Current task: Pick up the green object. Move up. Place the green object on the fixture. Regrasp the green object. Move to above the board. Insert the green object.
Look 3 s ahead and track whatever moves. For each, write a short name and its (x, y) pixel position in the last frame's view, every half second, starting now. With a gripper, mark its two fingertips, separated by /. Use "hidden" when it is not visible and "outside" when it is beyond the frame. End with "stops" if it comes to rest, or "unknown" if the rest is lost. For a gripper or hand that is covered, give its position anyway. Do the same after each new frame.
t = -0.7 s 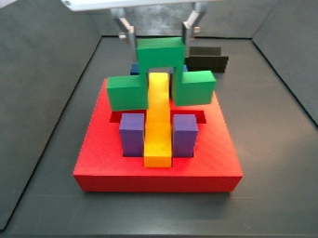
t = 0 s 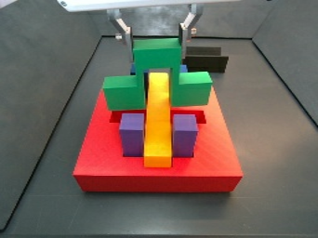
green arch block: (158, 78) (159, 84) (160, 89) (160, 90) (160, 90) (159, 94) (158, 97)
gripper: (171, 54)/(144, 56) (173, 58)/(147, 60) (172, 68)/(147, 70) (171, 70)/(147, 71) (172, 70)/(147, 71) (170, 76)/(145, 76) (170, 77)/(145, 77)

